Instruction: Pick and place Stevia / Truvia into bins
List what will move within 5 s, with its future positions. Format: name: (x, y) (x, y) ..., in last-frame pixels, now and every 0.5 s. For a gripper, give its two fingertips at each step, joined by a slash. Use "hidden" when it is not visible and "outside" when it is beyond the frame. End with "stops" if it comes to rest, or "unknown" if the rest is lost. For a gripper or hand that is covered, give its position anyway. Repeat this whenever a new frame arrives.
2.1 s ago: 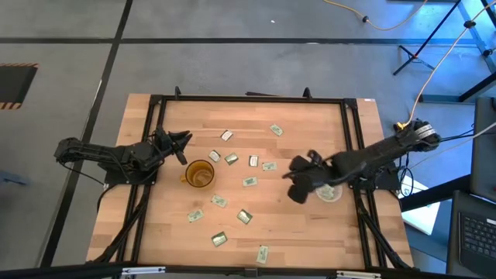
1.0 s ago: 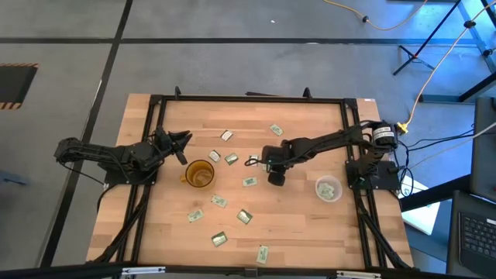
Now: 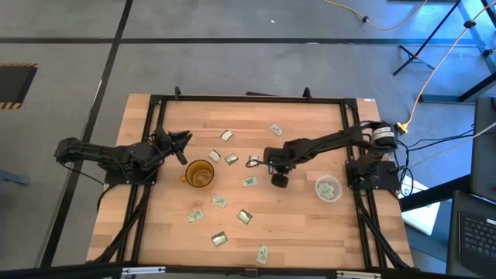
light green sweetener packet: (271, 167) hidden hidden hidden hidden hidden (326, 188) stops
robot's right gripper: (279, 169)/(279, 169) (318, 182)/(318, 182) (333, 192)/(333, 192) (332, 193)/(334, 191) (306, 206)/(308, 201) (283, 210)/(282, 206) (275, 155)/(277, 152) (276, 134)/(278, 131) (277, 132)/(279, 130) stops

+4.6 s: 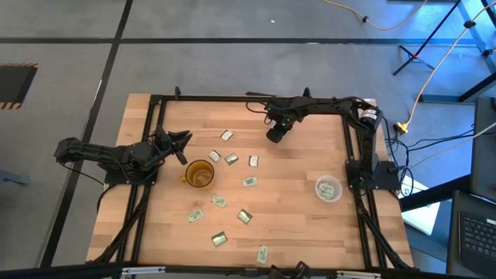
robot's left gripper: (190, 132)/(192, 134) (190, 132)/(192, 134) (190, 132)/(192, 134) (190, 132)/(192, 134) (190, 132)/(192, 134) (190, 132)/(192, 134) (192, 132)/(194, 135) (201, 165)/(199, 173) (209, 195)/(207, 202) (199, 212)/(197, 218) (202, 214)/(201, 218)
robot's right gripper: (279, 132)/(281, 130) (280, 134)/(282, 132) (284, 134)/(284, 134) (312, 154)/(312, 154) (330, 182)/(330, 182) (327, 189)/(328, 189) (323, 182)/(326, 178) (302, 183)/(304, 178) stops

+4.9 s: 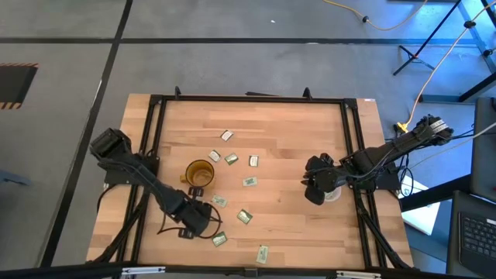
robot's left gripper: (201, 213)/(200, 218) (201, 214)/(200, 217) (202, 218)/(202, 218) (235, 187)/(235, 187) (250, 166)/(250, 166) (256, 166)/(256, 166) (259, 168)/(259, 168) (260, 167)/(260, 167) (255, 158)/(257, 164) (241, 156)/(242, 162) (242, 162)/(242, 167)
robot's right gripper: (302, 183)/(304, 178) (302, 183)/(304, 178) (300, 184)/(301, 179) (284, 189)/(283, 182) (263, 180)/(264, 173) (256, 175)/(257, 168) (254, 172)/(256, 166) (254, 172)/(254, 170) (256, 172)/(256, 172) (302, 176)/(302, 176) (325, 189)/(325, 189)

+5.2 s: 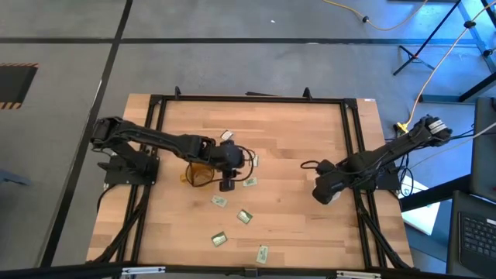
light green sweetener packet: (219, 201) hidden hidden hidden hidden hidden hidden (255, 172) (258, 172) (263, 172) (269, 173)
robot's left gripper: (240, 169)/(240, 174) (231, 190)/(230, 195) (224, 197)/(222, 203) (221, 200)/(220, 205) (220, 201)/(220, 203) (224, 203)/(224, 203) (250, 171)/(250, 171) (258, 172)/(258, 172) (263, 171)/(263, 171) stops
robot's right gripper: (326, 190)/(326, 189) (328, 192)/(329, 191) (327, 192)/(331, 188) (326, 193)/(329, 189) (325, 192)/(329, 188) (288, 196)/(289, 190) (276, 194)/(277, 188) (269, 180)/(270, 174) (265, 180)/(266, 174) stops

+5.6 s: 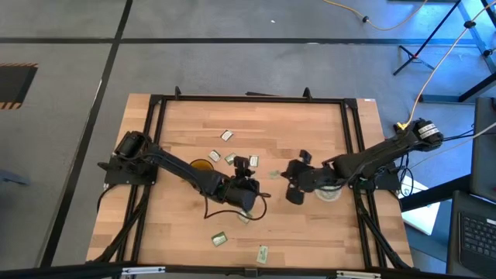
light green sweetener packet: (276, 174) (315, 183) (324, 187) (325, 188) (325, 188) (325, 188) (325, 188) hidden hidden hidden hidden
robot's left gripper: (254, 172)/(254, 179) (237, 201)/(235, 206) (227, 223)/(224, 227) (226, 228)/(224, 233) (225, 230)/(223, 235) (225, 235)/(223, 240) (224, 235)/(224, 236) (225, 234)/(223, 237) (224, 234)/(224, 234) (231, 225)/(231, 225) (253, 178)/(253, 178)
robot's right gripper: (282, 176)/(282, 176) (323, 187)/(323, 187) (331, 190)/(331, 190) (329, 192)/(329, 192) (328, 193)/(330, 190) (327, 194)/(329, 191) (326, 195)/(328, 192) (326, 196)/(328, 194) (321, 191)/(323, 188) (313, 191)/(314, 188) (288, 181)/(289, 177)

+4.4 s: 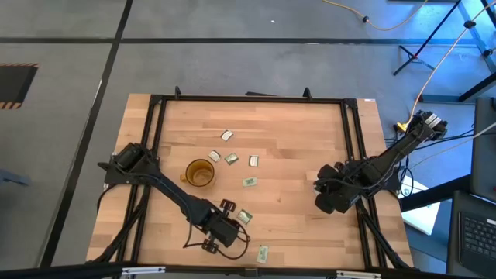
green and white sweetener packet: hidden hidden (263, 167) (264, 163) (264, 161) (264, 161) hidden (277, 166) (314, 181) (322, 186) (322, 186)
robot's left gripper: (229, 229)/(229, 229) (249, 183)/(249, 183) (262, 169)/(262, 169) (263, 160)/(263, 160) (264, 158)/(264, 158) (265, 158)/(265, 158) (265, 160)/(265, 160) (256, 163)/(256, 170) (245, 163)/(245, 168) (244, 167)/(243, 171) (241, 168)/(240, 173)
robot's right gripper: (315, 189)/(317, 186) (293, 185)/(294, 181) (276, 170)/(277, 166) (266, 169)/(270, 160) (262, 171)/(265, 161) (262, 166)/(264, 161) (263, 163)/(263, 163) (280, 168)/(280, 168) (322, 189)/(323, 188) (326, 190)/(326, 190) (326, 191)/(328, 189)

